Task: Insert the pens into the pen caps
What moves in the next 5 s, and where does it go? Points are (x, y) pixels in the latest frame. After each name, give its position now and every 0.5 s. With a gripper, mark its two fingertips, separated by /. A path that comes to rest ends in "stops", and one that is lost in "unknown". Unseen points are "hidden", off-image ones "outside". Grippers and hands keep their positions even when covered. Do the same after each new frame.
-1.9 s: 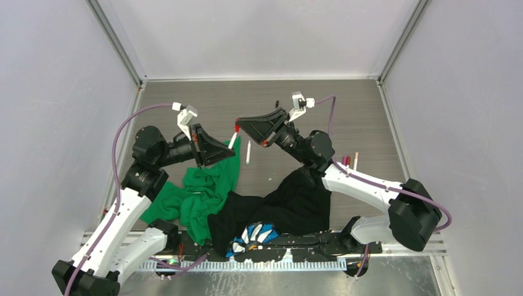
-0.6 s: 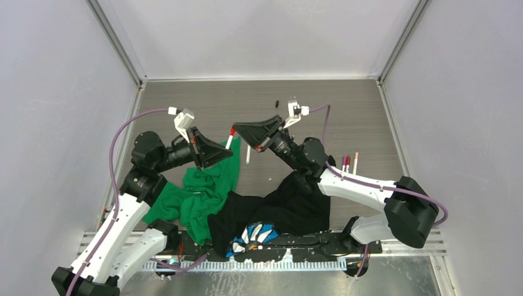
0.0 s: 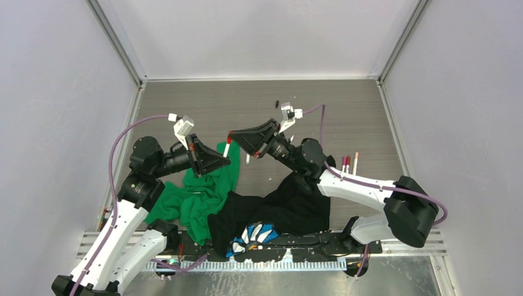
white pen with red tip: (226, 150) (227, 159) (229, 160) (226, 147) (236, 158) (237, 159) (236, 164) (235, 170) (234, 175) (233, 180) (230, 180)
red pen cap: (229, 140) (230, 150) (232, 149) (227, 135) (240, 147) (242, 149) (240, 155) (239, 160) (238, 167) (236, 172) (233, 171)
robot's left gripper: (229, 157)/(229, 158) (230, 167)/(230, 167) (231, 171)/(232, 172) (229, 153)/(229, 153) (238, 167)/(238, 168) (239, 168)/(239, 169) (238, 169)/(238, 169) (237, 175)/(237, 176) (235, 183)/(235, 184) (234, 187)/(235, 188) (232, 188)/(233, 188)
robot's right gripper: (228, 136)/(229, 134) (229, 146)/(230, 145) (230, 150)/(231, 148) (244, 155)/(254, 143) (243, 147)/(248, 131) (236, 150)/(238, 139) (235, 146)/(236, 144) (234, 156)/(234, 153) (233, 165)/(233, 162) (231, 169)/(231, 167) (228, 171)/(229, 169)

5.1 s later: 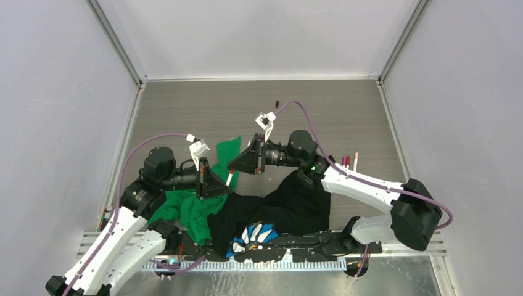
white pen with red tip: (229, 179) (226, 177) (226, 173) (230, 173) (235, 174) (260, 162) (304, 158) (343, 167) (338, 168) stops
red pen cap: (232, 170) (228, 168) (228, 165) (234, 165) (239, 167) (264, 153) (307, 148) (343, 155) (339, 157) stops
robot's left gripper: (231, 186)/(231, 186) (227, 184)/(228, 184) (228, 180)/(229, 180) (231, 178)/(231, 178) (236, 180)/(236, 181) (232, 159)/(240, 175) (188, 138)/(212, 144) (180, 137)/(205, 141) (182, 137)/(207, 142) stops
robot's right gripper: (227, 169)/(228, 167) (223, 167)/(225, 166) (224, 164)/(226, 163) (230, 161)/(232, 160) (235, 164)/(236, 162) (254, 153)/(257, 152) (319, 146)/(323, 146) (344, 155)/(348, 155) (339, 156)/(343, 156) (330, 143)/(347, 147) (291, 141)/(301, 143)

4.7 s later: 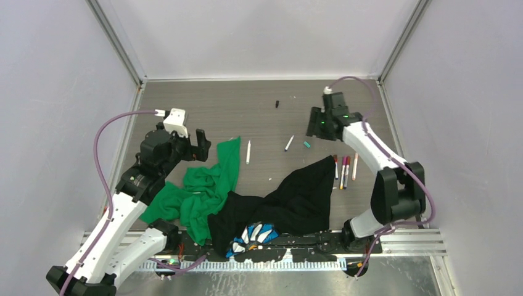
white pen with black tip: (288, 143) (288, 143) (288, 143) (278, 139) (268, 136) (248, 132) (239, 136) (224, 134) (213, 139) stops
robot's left gripper: (185, 137)/(210, 141) (185, 138)/(210, 142) (185, 138)/(210, 142) (191, 140)/(215, 143) (224, 149)/(241, 148) (241, 148)/(253, 147) (243, 142)/(244, 141) (230, 138)/(231, 138) (221, 144)/(222, 145) (217, 146)/(217, 147) (216, 147)/(217, 147)
robot's right gripper: (308, 134)/(322, 137) (287, 138)/(296, 139) (290, 137)/(298, 138) (292, 138)/(293, 139) (276, 130)/(277, 130) (247, 123)/(248, 123) (235, 132)/(236, 132) (247, 119)/(260, 119) (278, 111)/(291, 112) (274, 105)/(283, 105) (275, 105)/(283, 105)

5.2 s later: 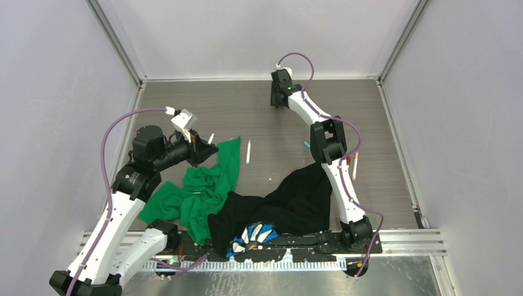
white pen with black tip: (210, 141) (210, 141) (210, 141) (210, 141) (209, 141) (208, 141) (208, 141) (208, 141) (213, 144) (222, 149) (231, 153)
black pen cap: (277, 105) (278, 105) (283, 109) (287, 139) (288, 150) (289, 154) (289, 156) (289, 156) (285, 153) (276, 148) (267, 143)
robot's left gripper: (216, 147)/(217, 147) (216, 147)/(217, 147) (216, 147)/(217, 148) (216, 147)/(217, 148) (215, 147)/(216, 147) (214, 147)/(215, 147) (214, 147)/(215, 147) (214, 147)/(215, 148) (213, 147)/(214, 147) (216, 147)/(217, 148) (240, 162)/(240, 163)
robot's right gripper: (276, 103)/(283, 103) (278, 100)/(281, 101) (280, 106)/(284, 106) (284, 132)/(288, 132) (289, 149)/(293, 149) (287, 151)/(297, 150) (285, 150)/(293, 148) (287, 153)/(293, 152) (289, 154)/(293, 153) (288, 135)/(292, 135) (268, 134)/(270, 134)

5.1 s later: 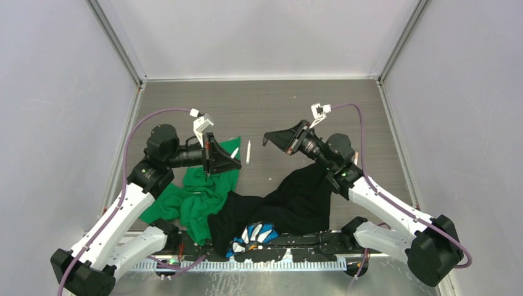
white pen with black tip: (234, 155) (233, 155) (232, 155) (232, 155) (231, 155) (231, 155) (230, 155) (229, 156) (228, 158) (227, 161) (227, 169)
black pen cap: (265, 141) (250, 139) (242, 141) (239, 142) (237, 143) (236, 143) (236, 144) (235, 145) (233, 148) (232, 153) (231, 162)
robot's left gripper: (241, 163)/(241, 164) (240, 164)/(241, 165) (240, 164)/(240, 165) (239, 164)/(239, 165) (239, 163)/(239, 164) (238, 163)/(239, 164) (238, 163)/(238, 164) (237, 165)/(237, 166) (235, 164)/(236, 164) (234, 168)/(235, 169) (234, 176)/(235, 177)
robot's right gripper: (266, 132)/(268, 132) (253, 129)/(253, 128) (245, 131)/(245, 130) (239, 132)/(240, 131) (238, 134)/(238, 132) (239, 134)/(239, 133) (238, 135)/(238, 133) (235, 137)/(236, 135) (234, 140)/(235, 139) (232, 147)/(233, 145) (233, 157)/(234, 156)

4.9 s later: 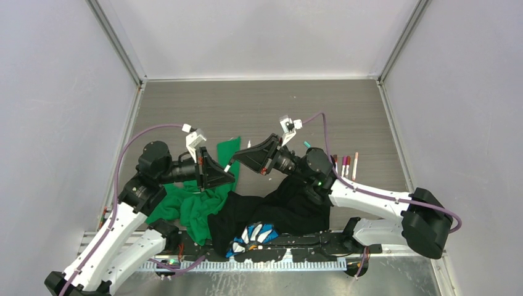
white pen with black tip: (227, 168) (226, 175) (226, 173) (229, 170) (269, 160) (313, 158) (344, 168) (344, 168) (344, 171) (344, 172) hidden
black pen cap: (231, 161) (230, 169) (231, 167) (233, 164) hidden hidden (345, 158) (346, 158) (346, 162) hidden hidden
robot's left gripper: (234, 175)/(235, 176) (233, 183)/(233, 184) (229, 187)/(230, 188) (235, 178)/(236, 179) (231, 164)/(240, 184) (191, 140)/(214, 146) (189, 141)/(213, 147) (189, 141)/(213, 147) (189, 141)/(213, 147) (182, 140)/(207, 144) (180, 140)/(205, 144)
robot's right gripper: (233, 156)/(234, 155) (230, 166)/(231, 164) (225, 170)/(227, 169) (234, 157)/(236, 155) (247, 153)/(250, 152) (325, 146)/(329, 146) (345, 155)/(348, 154) (347, 151)/(351, 151) (340, 149)/(352, 150) (266, 152)/(276, 151) (246, 148)/(256, 146)

